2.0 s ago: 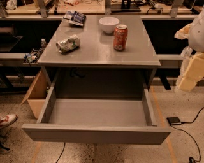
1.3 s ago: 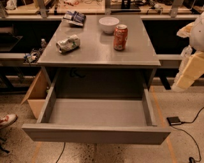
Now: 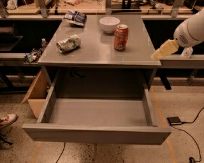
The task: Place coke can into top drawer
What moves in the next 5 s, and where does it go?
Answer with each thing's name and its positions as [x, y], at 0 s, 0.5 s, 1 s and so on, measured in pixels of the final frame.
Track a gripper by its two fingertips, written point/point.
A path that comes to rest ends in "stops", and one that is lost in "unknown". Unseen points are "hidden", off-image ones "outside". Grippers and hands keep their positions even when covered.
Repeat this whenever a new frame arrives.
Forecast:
robot gripper with yellow fingers: [153, 58]/[178, 33] [153, 55]/[178, 32] [145, 54]/[169, 32] [133, 52]/[155, 34] [123, 51]/[143, 35] [118, 47]/[137, 34] [113, 44]/[132, 32] [111, 44]/[130, 31] [109, 42]/[127, 31] [108, 41]/[123, 31] [112, 38]/[120, 32]

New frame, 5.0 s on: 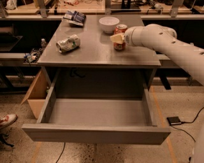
red coke can: [120, 38] [122, 37] [126, 36] [132, 42] [132, 47] [131, 59] [129, 72] [129, 75] [127, 84] [124, 95] [117, 103]
robot gripper with yellow fingers: [112, 38]/[120, 32] [114, 37]/[122, 32] [118, 37]/[125, 31] [124, 44]/[131, 37] [124, 49]/[132, 42] [123, 60]/[132, 52] [121, 74]/[129, 65] [121, 77]/[129, 68] [120, 87]/[128, 78] [118, 97]/[125, 88] [112, 106]/[119, 96]

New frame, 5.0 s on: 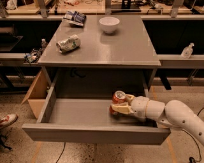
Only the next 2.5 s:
red coke can: [117, 103] [112, 104] [109, 105] stops
robot gripper with yellow fingers: [112, 106]/[119, 96] [107, 108]/[114, 97] [103, 110]/[110, 97] [102, 110]/[109, 97] [102, 109]/[110, 96] [102, 109]/[110, 95]

